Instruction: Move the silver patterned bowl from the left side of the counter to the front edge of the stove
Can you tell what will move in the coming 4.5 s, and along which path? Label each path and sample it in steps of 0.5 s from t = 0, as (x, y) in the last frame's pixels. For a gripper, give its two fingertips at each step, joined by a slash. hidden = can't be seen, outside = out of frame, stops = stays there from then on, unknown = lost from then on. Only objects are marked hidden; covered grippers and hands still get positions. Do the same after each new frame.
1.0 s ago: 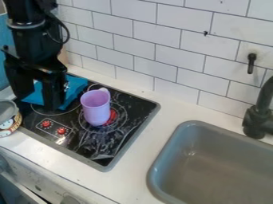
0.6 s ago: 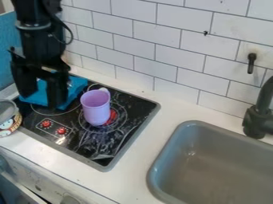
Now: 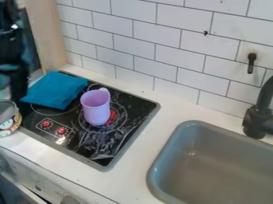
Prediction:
silver patterned bowl: (4, 118) (4, 118) (3, 118) (1, 118) (0, 118) (2, 120) (8, 129) (49, 147) (61, 159) (65, 159)
black robot gripper: (0, 90)/(17, 100) (0, 101)/(3, 110) (0, 108)/(3, 115) (0, 107)/(0, 114) (0, 110)/(3, 117) (0, 117)/(7, 123) (0, 131)/(18, 136) (42, 152)/(60, 155) (55, 169)/(74, 172) (31, 135)/(56, 141)

